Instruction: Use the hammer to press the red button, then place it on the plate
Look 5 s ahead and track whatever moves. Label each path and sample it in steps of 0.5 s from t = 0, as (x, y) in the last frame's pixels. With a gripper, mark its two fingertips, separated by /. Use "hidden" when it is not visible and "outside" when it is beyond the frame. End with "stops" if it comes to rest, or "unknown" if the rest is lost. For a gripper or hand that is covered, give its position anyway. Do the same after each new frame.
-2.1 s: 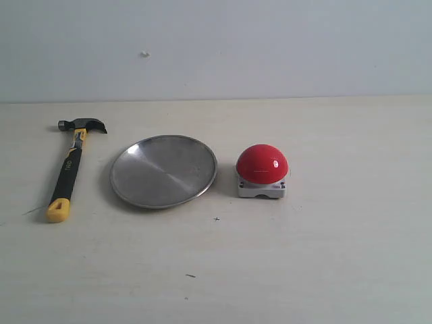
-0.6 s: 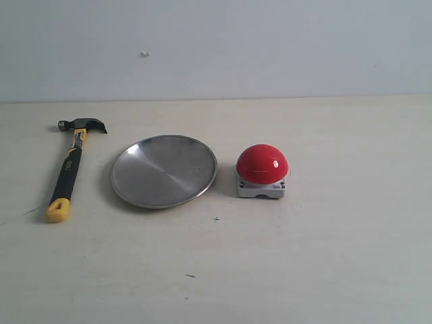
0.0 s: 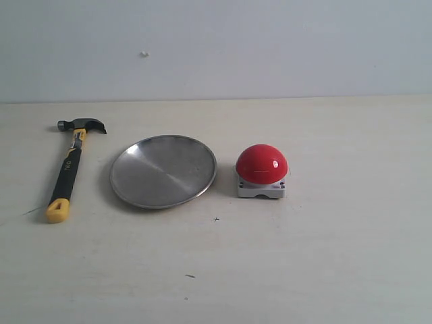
black and yellow claw hammer: (70, 167) (70, 167) (70, 167) (70, 167) (70, 167) (68, 168) (66, 169) (63, 170) stops
robot's left gripper: outside outside outside (39, 111)/(39, 111) (45, 130)/(70, 125) (66, 130)/(90, 127) (67, 141)/(91, 139) (67, 142)/(89, 141) (69, 146)/(85, 145) (70, 146)/(85, 145) (69, 147)/(89, 145)

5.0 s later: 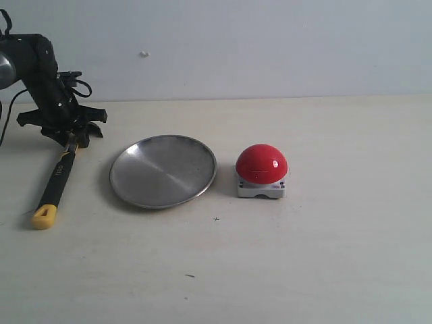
black and yellow claw hammer: (61, 171) (61, 171) (57, 171) (68, 154) (72, 148) (79, 166) (107, 189) (138, 206) (143, 217) stops
robot's left gripper: (69, 147)/(89, 145) (64, 147)/(85, 146) (68, 147)/(83, 147) (76, 131)/(91, 130) (97, 119)/(110, 116) (104, 129)/(117, 125) (146, 138)/(153, 128) (154, 151)/(158, 139) (163, 161)/(167, 150) stops

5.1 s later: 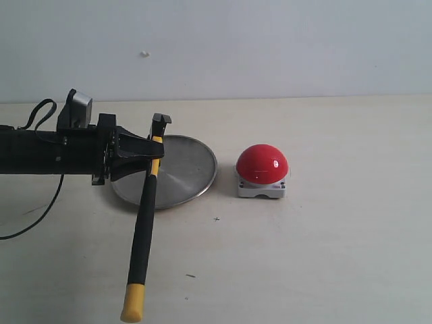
black and yellow claw hammer: (144, 219) (144, 219) (144, 219) (144, 219) (144, 219) (144, 219) (144, 219) (145, 219) (149, 218) (156, 214) (156, 196)
robot's right gripper: outside (322, 157)/(322, 157) (180, 222)/(199, 224) (143, 232)/(180, 231) (135, 228)/(183, 226) (110, 234)/(159, 233) (113, 235)/(159, 236) (106, 234)/(151, 236) (121, 246)/(161, 247) (134, 243)/(153, 243) (135, 213)/(154, 213)

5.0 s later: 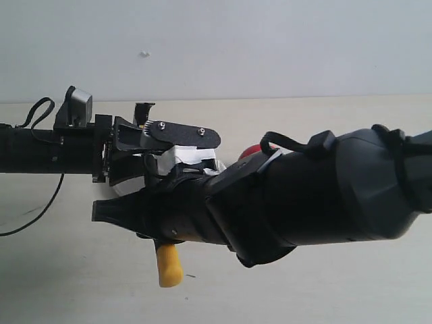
black and yellow claw hammer: (156, 196) (221, 161) (329, 112) (362, 107) (261, 148) (285, 149) (308, 150) (320, 156) (325, 165) (314, 162) (293, 164)
robot's left gripper: (161, 166)/(170, 144) (126, 145)/(129, 136) (108, 95)/(108, 94) (47, 99)/(47, 99) outside outside stops
robot's right gripper: (135, 213)/(154, 213) (206, 180)/(224, 181) (310, 138)/(330, 137) (351, 136)/(372, 127) (247, 180)/(264, 175) (209, 234)/(225, 226) (270, 184)/(288, 176) (317, 181)/(337, 176) (305, 190)/(324, 188) (304, 117)/(324, 115) (278, 193)/(296, 190)

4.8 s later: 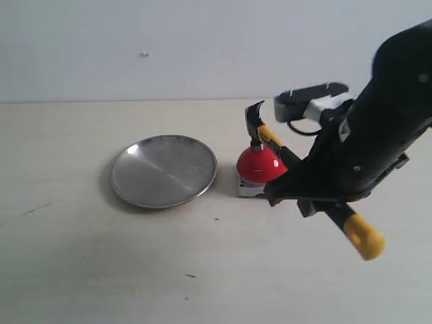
black and yellow claw hammer: (308, 180) (276, 153) (247, 136) (218, 118) (190, 131) (162, 150) (147, 163) (153, 165) stops
robot's right gripper: (297, 206)/(315, 202) (244, 139)/(261, 141) (239, 123)/(256, 128) (188, 120)/(200, 130) (148, 139)/(157, 150) (130, 160)/(139, 170) (126, 177)/(136, 187) (134, 175)/(144, 184) (134, 172)/(144, 182) (133, 173)/(144, 182) (129, 168)/(146, 182)

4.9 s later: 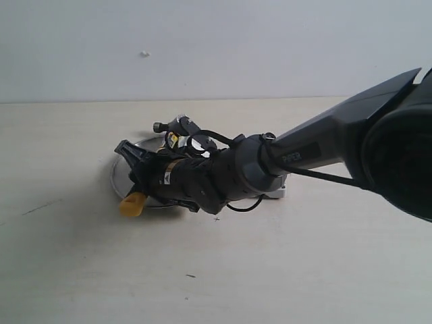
robot's right gripper: (131, 171)/(145, 183) (135, 170)/(154, 185) (141, 159)/(163, 172) (192, 159)/(192, 159) (276, 150)/(276, 150) (289, 128)/(289, 128) (289, 129)/(289, 129) (289, 129)/(289, 129) (377, 132)/(377, 132) outside outside

